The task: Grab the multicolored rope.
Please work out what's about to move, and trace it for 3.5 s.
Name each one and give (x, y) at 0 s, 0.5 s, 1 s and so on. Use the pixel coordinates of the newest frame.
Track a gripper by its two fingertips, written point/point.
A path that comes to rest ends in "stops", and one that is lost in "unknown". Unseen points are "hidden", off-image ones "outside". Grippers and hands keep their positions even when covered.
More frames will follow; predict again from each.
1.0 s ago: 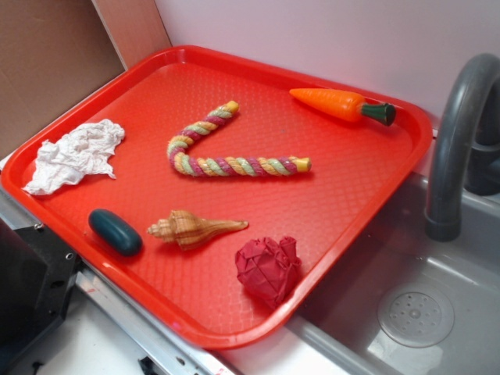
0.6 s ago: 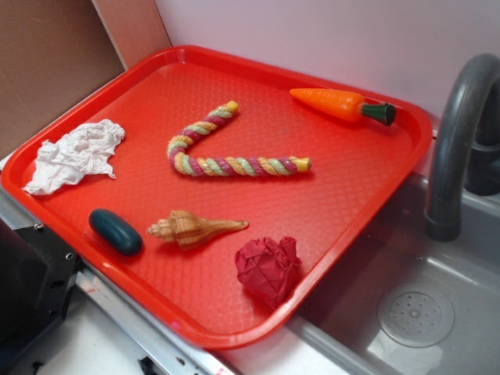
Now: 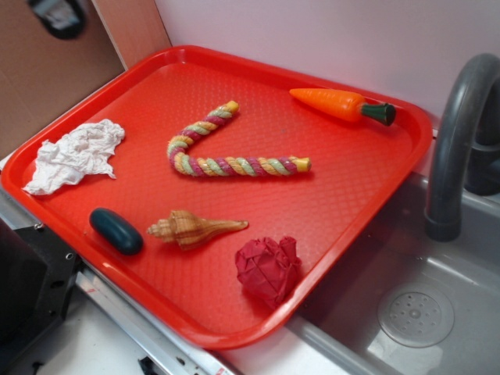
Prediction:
multicolored rope: (223, 152) (223, 152) (223, 152) (222, 153) (222, 151) (207, 124) (180, 80) (154, 36)
robot's right gripper: outside/(97, 24) (220, 57)/(212, 110) (243, 114)/(233, 162) (244, 132)/(231, 175) (250, 148)/(231, 186) (246, 153)/(237, 180) (229, 138)/(228, 156) (183, 25)/(193, 40)

